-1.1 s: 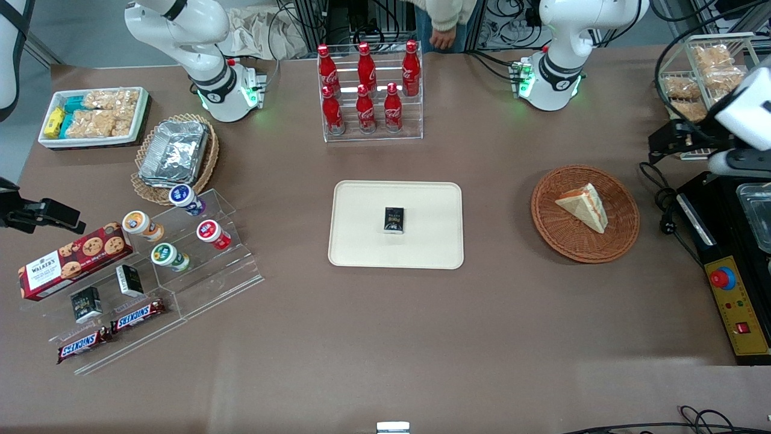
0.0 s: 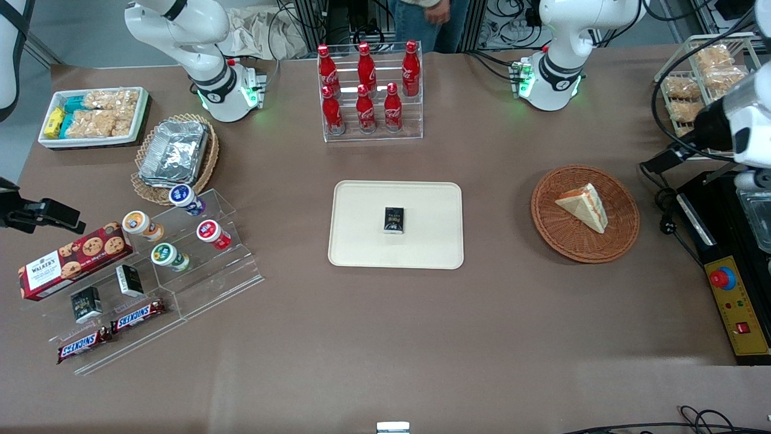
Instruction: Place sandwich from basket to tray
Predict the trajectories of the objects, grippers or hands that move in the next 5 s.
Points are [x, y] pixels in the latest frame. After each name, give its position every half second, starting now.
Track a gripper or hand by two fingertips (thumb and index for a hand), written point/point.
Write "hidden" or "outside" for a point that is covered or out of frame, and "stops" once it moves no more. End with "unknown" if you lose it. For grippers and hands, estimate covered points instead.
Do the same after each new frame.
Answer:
wrapped triangular sandwich: [584, 207] [584, 207] [584, 207] [584, 207] [584, 207] [584, 207] [558, 201] [530, 194] [502, 187] [464, 195] [457, 204]
right gripper: [742, 192]/[761, 195] [681, 189]/[698, 193] [639, 197]/[656, 201] [619, 203]/[634, 204] [603, 208]/[617, 204] [587, 213]/[599, 205] [556, 203]/[571, 198] [524, 192]/[543, 191] [493, 181]/[514, 184] [457, 192]/[474, 196] [450, 203]/[467, 206]
person's hand: [446, 18]/[440, 24] [370, 22]/[365, 30] [391, 18]/[387, 27] [398, 21]/[393, 30] [395, 26]/[390, 35] [392, 31]/[386, 41] [389, 29]/[383, 38] [386, 26]/[381, 35] [383, 23]/[378, 33] [373, 25]/[368, 35] [374, 26]/[369, 35]

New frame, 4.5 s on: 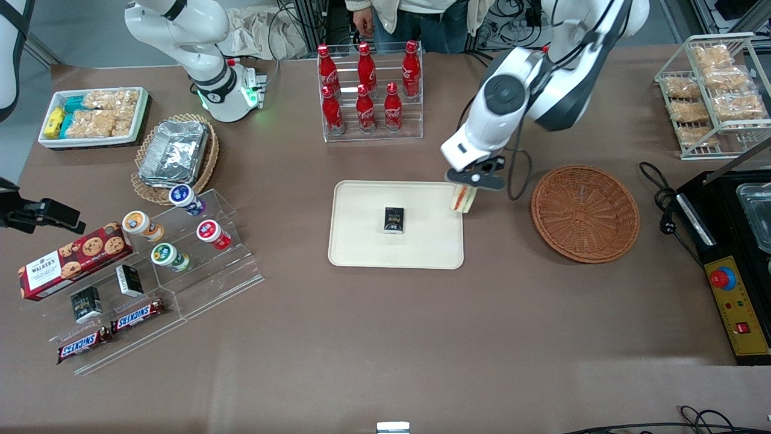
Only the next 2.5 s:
wrapped triangular sandwich: [463, 195] [457, 205] [451, 214] [447, 222] stops
right gripper: [455, 193]/[472, 197] [450, 203]/[467, 206] [444, 213]/[462, 215] [443, 223]/[461, 224] [458, 229]/[478, 230] [471, 234]/[494, 235]
person's hand: [372, 25]/[367, 35] [374, 26]/[369, 35] [376, 26]/[370, 35] [381, 25]/[375, 33] [403, 14]/[397, 22] [423, 5]/[417, 12]

